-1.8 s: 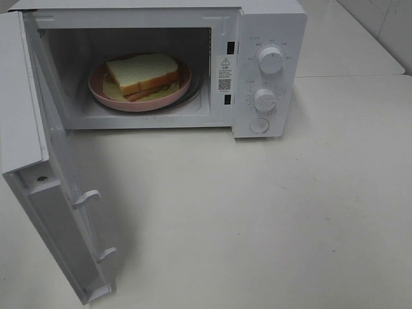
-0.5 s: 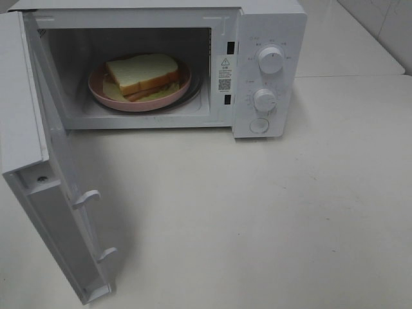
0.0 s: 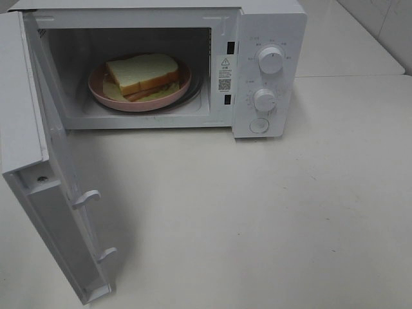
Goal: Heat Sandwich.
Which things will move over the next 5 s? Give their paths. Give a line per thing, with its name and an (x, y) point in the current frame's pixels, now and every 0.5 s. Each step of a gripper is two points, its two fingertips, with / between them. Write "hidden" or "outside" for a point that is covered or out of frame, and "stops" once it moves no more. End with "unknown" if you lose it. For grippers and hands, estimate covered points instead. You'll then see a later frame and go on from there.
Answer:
white microwave door: (45, 145) (45, 145) (45, 145) (45, 145) (45, 145) (45, 145) (57, 141) (71, 135) (100, 120) (121, 102) (129, 89)
left gripper: outside outside outside outside outside outside outside (47, 115)/(49, 121) (78, 102)/(81, 108) (119, 86)/(122, 90) (145, 69)/(149, 73)

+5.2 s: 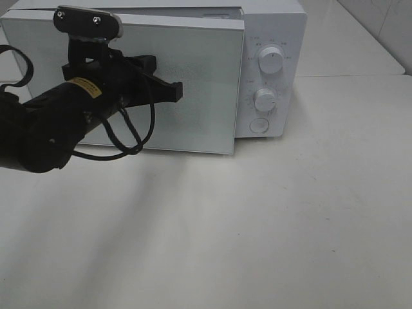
left gripper: (152, 61)/(155, 64) (182, 60)/(186, 63) (187, 61)/(191, 64) (202, 91)/(203, 96) (217, 121)/(215, 128) (202, 174)/(198, 182) (144, 211)/(137, 219) (19, 164)/(13, 173) outside outside outside

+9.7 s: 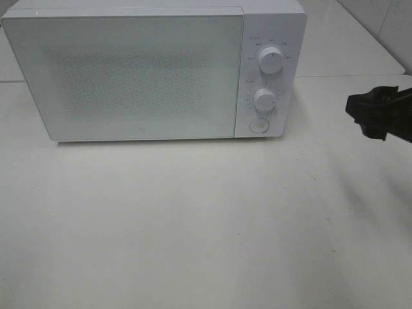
right gripper: (348, 106)/(376, 92) (325, 99)/(365, 100) (299, 108)/(344, 113) (271, 112)/(318, 114) (242, 113)/(291, 113) (241, 109)/(289, 109) (239, 105)/(287, 105) (239, 101)/(286, 101) (242, 96)/(289, 97) (242, 98)/(287, 98) (248, 98)/(281, 99)

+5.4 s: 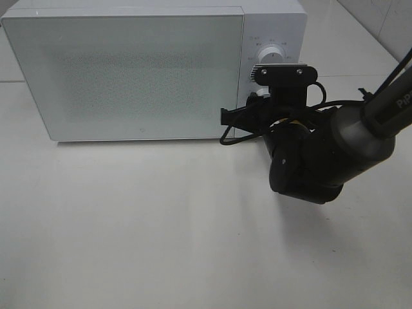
right gripper: (253, 98)/(276, 99) (254, 97)/(276, 101) (256, 95)/(274, 105) (259, 91)/(271, 109) (264, 90)/(266, 110) (266, 89)/(264, 111) (267, 88)/(264, 113) (270, 84)/(266, 120) (270, 79)/(273, 133) (260, 103)/(283, 136) (264, 176)/(272, 164)

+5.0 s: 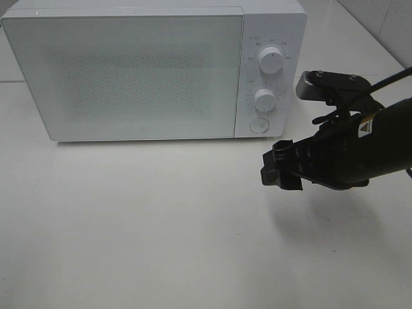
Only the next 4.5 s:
right gripper: (264, 176)/(272, 164) (326, 192)/(324, 182) (402, 191)/(398, 180) outside outside outside outside outside outside (373, 73)/(377, 64)

